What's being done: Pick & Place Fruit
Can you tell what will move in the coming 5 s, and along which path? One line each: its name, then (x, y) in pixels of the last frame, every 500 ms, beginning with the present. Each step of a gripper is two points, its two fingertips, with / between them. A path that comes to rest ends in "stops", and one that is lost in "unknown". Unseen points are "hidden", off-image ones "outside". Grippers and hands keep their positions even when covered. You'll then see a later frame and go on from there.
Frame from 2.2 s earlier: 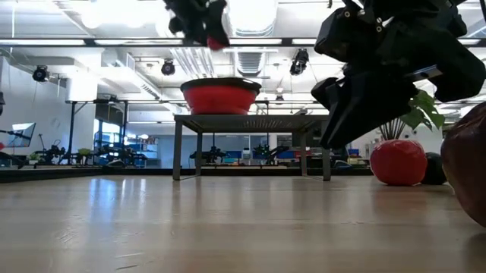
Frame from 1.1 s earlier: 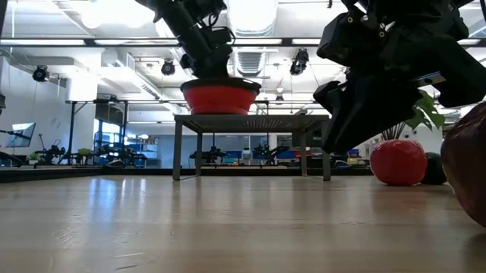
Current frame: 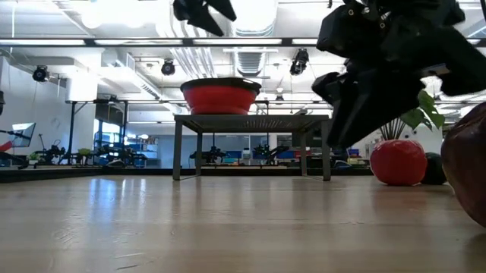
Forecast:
red strawberry: hidden hidden hidden hidden hidden hidden hidden (431, 45) (383, 13) (377, 6) (377, 4)
robot's left gripper: (220, 34)/(233, 20) (244, 8)/outside outside outside outside outside outside (240, 14)/(233, 23) outside/(306, 51) outside/(348, 51) outside/(369, 35)
robot's right gripper: (340, 146)/(329, 145) (424, 140)/(407, 139) outside outside outside outside outside/(481, 177) (446, 63)/(422, 74) (382, 13)/(369, 29) (374, 3)/(361, 18) outside/(358, 8)

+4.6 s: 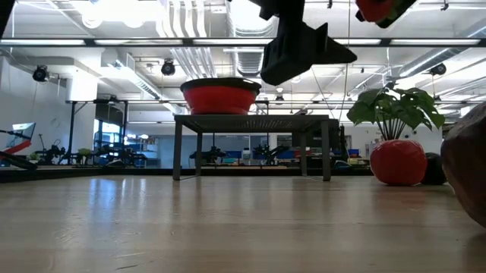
robot's left gripper: outside/(348, 52) outside/(372, 33) outside/(374, 32) outside/(377, 13) outside/(376, 11) outside (239, 18)/(245, 19) (211, 71)/(218, 70) (205, 79)/(212, 78) (201, 83)/(210, 82) (212, 57)/(222, 49)
robot's right gripper: (374, 2)/(361, 17) outside/(358, 9) outside/(358, 10) outside/(359, 11) outside/(356, 14) (392, 2)/(369, 26) (379, 12)/(365, 30) (383, 23)/(369, 37) (383, 23)/(368, 38) (382, 24)/(369, 37) (399, 45)/(387, 56)

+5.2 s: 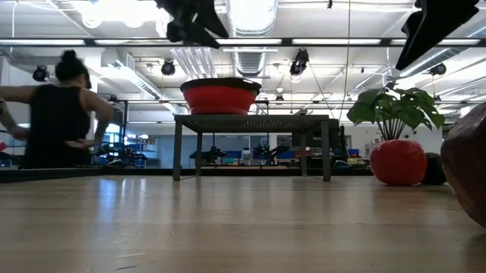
large bright red round fruit: (399, 162) (399, 162) (399, 162) (399, 162) (399, 162) (399, 162) (395, 163) (389, 163) (388, 163) (389, 162) (370, 125)
robot's left gripper: (218, 46)/(226, 37) (232, 14)/outside (232, 11)/outside (232, 11)/outside (232, 11)/outside (232, 12)/outside (232, 12)/outside (232, 12)/outside (232, 12)/outside (226, 21)/(230, 7) (220, 30)/(216, 29)
robot's right gripper: (407, 62)/(398, 70) (396, 94)/(395, 97) (395, 111)/(394, 112) (398, 113)/(394, 115) (395, 122)/(391, 122) (398, 126)/(395, 127) (401, 153)/(399, 150) (391, 159)/(389, 157) (391, 167)/(393, 164) (388, 165)/(395, 165) (369, 129)/(377, 141)

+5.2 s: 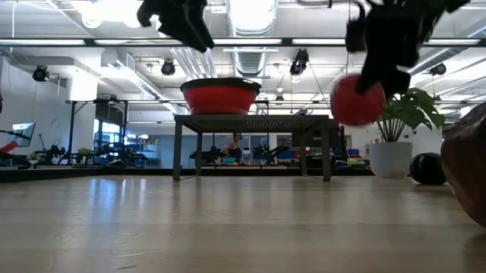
large bright red round fruit: (357, 100) (333, 36) (302, 21) (276, 33) (247, 67) (244, 77) (242, 80) (238, 89) stops
robot's left gripper: (212, 45)/(205, 48) (224, 63)/(222, 60) (237, 62)/(237, 51) (233, 49)/(229, 37) (231, 42)/(226, 27) (232, 40)/(226, 25) (233, 39)/(227, 23) (233, 38)/(227, 23) (232, 39)/(227, 22) stops
robot's right gripper: (358, 96)/(362, 114) (338, 32)/(332, 53) (300, 14)/(302, 28) (272, 29)/(277, 43) (240, 68)/(248, 77) (241, 80)/(248, 86) (241, 74)/(249, 81) (272, 18)/(271, 34) outside/(331, 25) (401, 72)/(415, 80) (415, 126)/(440, 124)

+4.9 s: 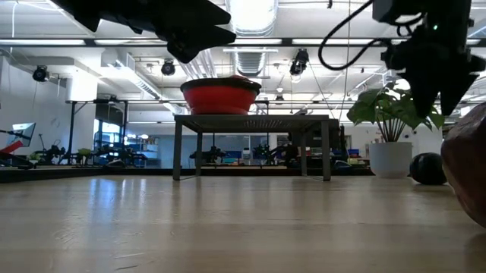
dark avocado: (429, 168) (429, 168) (429, 168) (429, 168) (429, 168) (415, 155) (384, 122) (332, 52) (284, 32) (256, 48) (241, 71)
robot's left gripper: (233, 37)/(228, 19) (232, 38)/(228, 19) (231, 41)/(227, 22) (231, 41)/(226, 22) (231, 41)/(226, 22) (231, 41)/(226, 22) (231, 41)/(226, 23) (231, 41)/(226, 23) (231, 41)/(226, 22) (231, 42)/(226, 23) (224, 23)/(216, 1)
robot's right gripper: (422, 118)/(446, 116) (413, 144)/(441, 140) (413, 167)/(442, 164) (414, 180)/(444, 177) (414, 179)/(439, 177) (418, 179)/(435, 177) (373, 127)/(387, 137) (317, 39)/(326, 58) (272, 25)/(281, 41) (236, 39)/(245, 50) (221, 63)/(233, 73)

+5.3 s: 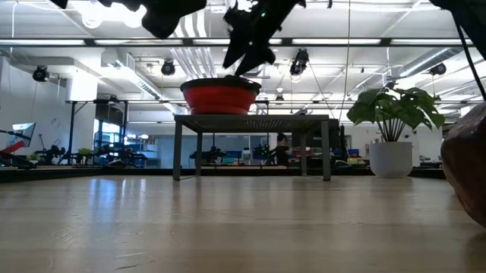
brown kiwi: (468, 168) (468, 168) (468, 168) (468, 168) (468, 168) (468, 168) (468, 168) (468, 167) (460, 155) (384, 83) (334, 38)
robot's right gripper: (225, 67)/(235, 75) (282, 35)/(288, 45) outside/(373, 11) (453, 40)/(455, 49) outside (483, 149)/(481, 143) (482, 190)/(478, 182) (483, 188)/(478, 182) (475, 172)/(466, 172) (384, 81)/(382, 101) (294, 29)/(300, 53)

